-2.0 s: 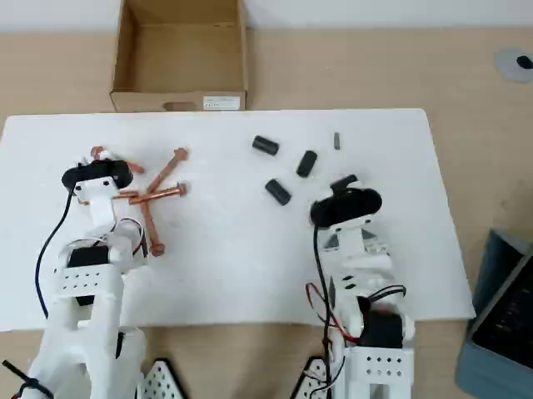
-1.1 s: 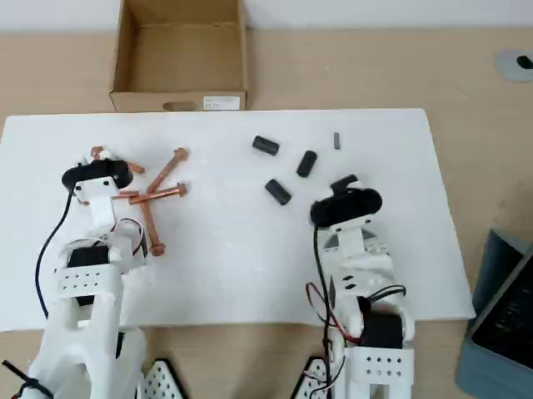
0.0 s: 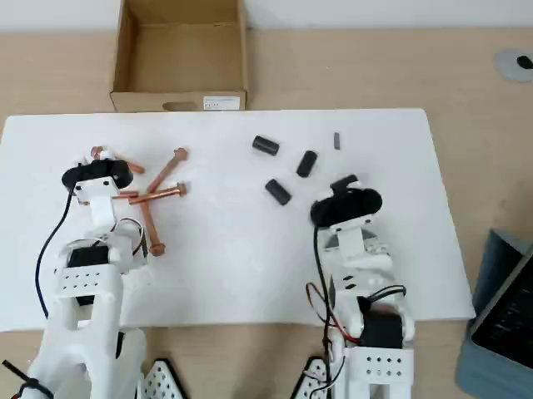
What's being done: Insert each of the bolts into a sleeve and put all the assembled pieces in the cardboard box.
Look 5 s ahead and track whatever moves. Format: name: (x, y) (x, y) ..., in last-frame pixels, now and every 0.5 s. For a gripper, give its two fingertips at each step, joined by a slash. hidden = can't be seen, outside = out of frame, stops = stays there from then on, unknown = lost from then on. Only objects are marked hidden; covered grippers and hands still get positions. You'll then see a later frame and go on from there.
left gripper: (100, 208)/(110, 207) (100, 208)/(110, 207) (100, 208)/(110, 207) (100, 208)/(110, 207) (100, 208)/(110, 207) (100, 208)/(110, 207) (100, 208)/(110, 207) (100, 208)/(110, 207) (97, 207)/(107, 206) (82, 197)/(93, 195) (71, 186)/(84, 184)
right gripper: (338, 202)/(348, 200) (338, 202)/(348, 200) (338, 202)/(348, 200) (338, 202)/(348, 200) (338, 202)/(348, 200) (338, 202)/(348, 200) (338, 202)/(348, 200) (339, 202)/(349, 200) (340, 199)/(350, 197) (350, 179)/(360, 177) (362, 149)/(372, 147)

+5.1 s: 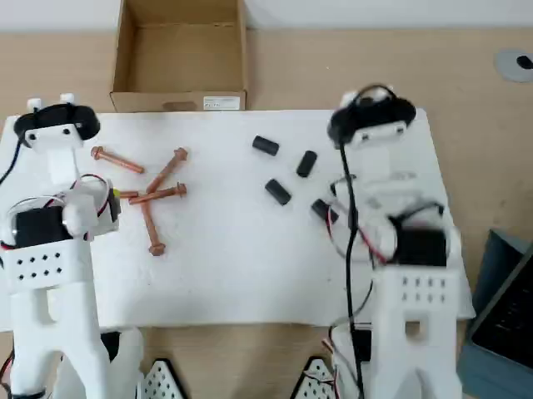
black sleeve: (306, 164) (306, 164) (306, 164) (306, 164) (306, 165) (304, 166) (305, 158) (315, 146) (328, 147) hidden hidden
left gripper: (69, 184)/(82, 182) (67, 190)/(80, 188) (68, 171)/(82, 169) (68, 169)/(82, 167) (68, 169)/(82, 166) (69, 170)/(83, 168) (69, 172)/(84, 170) (84, 165)/(104, 164) (118, 152)/(141, 157) (142, 153)/(163, 160) (161, 152)/(179, 160)
right gripper: (364, 143)/(375, 141) (353, 158)/(366, 157) (316, 156)/(338, 153) (301, 153)/(326, 152) (295, 159)/(320, 157) (294, 164)/(315, 163) (295, 156)/(313, 156) (306, 146)/(323, 144) (327, 152)/(345, 150) (346, 162)/(363, 161) (361, 171)/(379, 171)

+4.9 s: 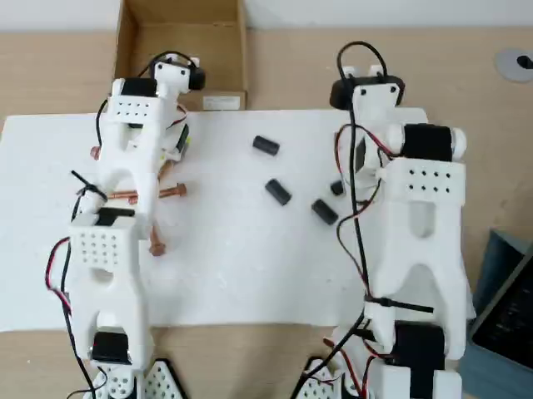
black sleeve: hidden hidden hidden hidden hidden (387, 151) (361, 178) (299, 206) (253, 236) (252, 237) hidden
copper bolt: (167, 170) (166, 160) (164, 149) (149, 127) (137, 142) (139, 187) (146, 206) (167, 197) (201, 198) (219, 209) (228, 219)
left gripper: (162, 154)/(180, 162) (161, 144)/(176, 150) (161, 135)/(172, 138) (145, 109)/(156, 111) (129, 125)/(142, 125) (127, 175)/(142, 172) (127, 197)/(143, 191) (142, 190)/(160, 180) (174, 189)/(194, 179) (191, 198)/(210, 190) (201, 207)/(220, 202)
right gripper: (361, 170)/(378, 170) (363, 172)/(380, 172) (365, 173)/(383, 173) (376, 166)/(394, 165) (382, 152)/(400, 151) (377, 154)/(396, 152) (353, 182)/(371, 178) (291, 212)/(307, 203) (247, 243)/(261, 231) (246, 245)/(260, 232) (243, 246)/(257, 234)

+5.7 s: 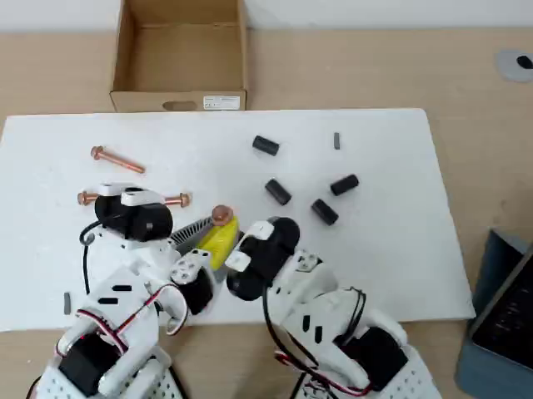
copper bolt: (241, 233) (252, 236) (264, 239) hidden hidden hidden hidden hidden hidden hidden (214, 76)
left gripper: (215, 219)/(234, 218) (199, 213)/(214, 209) (183, 206)/(194, 200) (150, 205)/(160, 200) (105, 208)/(115, 206) (107, 210)/(117, 208) stops
right gripper: (240, 249)/(254, 235) (251, 250)/(265, 236) (263, 251)/(277, 237) (276, 231)/(291, 220) (291, 199)/(306, 190) (260, 143)/(274, 133) (228, 87)/(241, 77) (212, 76)/(225, 65) (210, 80)/(227, 65) (220, 86)/(241, 70) (242, 104)/(263, 91)

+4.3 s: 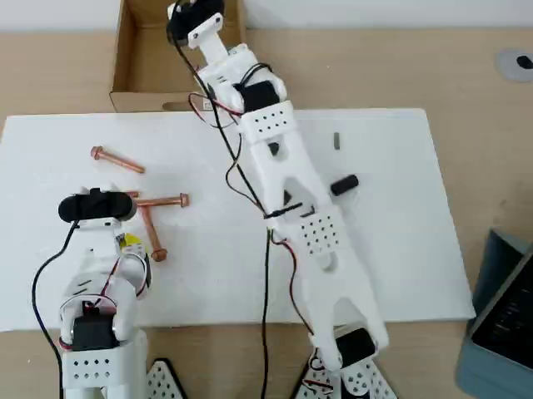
right gripper: (209, 81)/(231, 63) (236, 93)/(257, 81) (252, 120)/(272, 106) (256, 123)/(275, 108) (257, 133)/(278, 119) (259, 157)/(281, 146) (264, 175)/(283, 164) (269, 193)/(285, 183) (271, 193)/(287, 184) (273, 189)/(288, 180) (285, 184)/(301, 176)

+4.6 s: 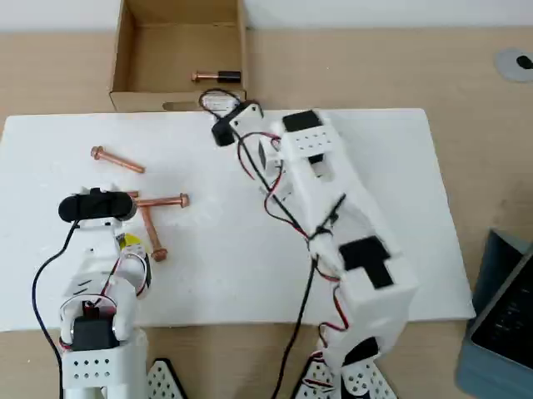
left gripper: (109, 213)/(119, 211) (109, 213)/(119, 211) (109, 213)/(119, 211) (102, 206)/(113, 204) (97, 194)/(108, 193) (103, 179)/(114, 182) (120, 190)/(132, 199) (141, 194)/(154, 212) (151, 177)/(163, 198) (157, 179)/(167, 201) (168, 186)/(174, 209)
right gripper: (273, 188)/(288, 180) (288, 182)/(304, 175) (303, 177)/(320, 170) (340, 159)/(358, 155) (374, 150)/(392, 149) (388, 169)/(406, 170) (391, 172)/(409, 173) stops

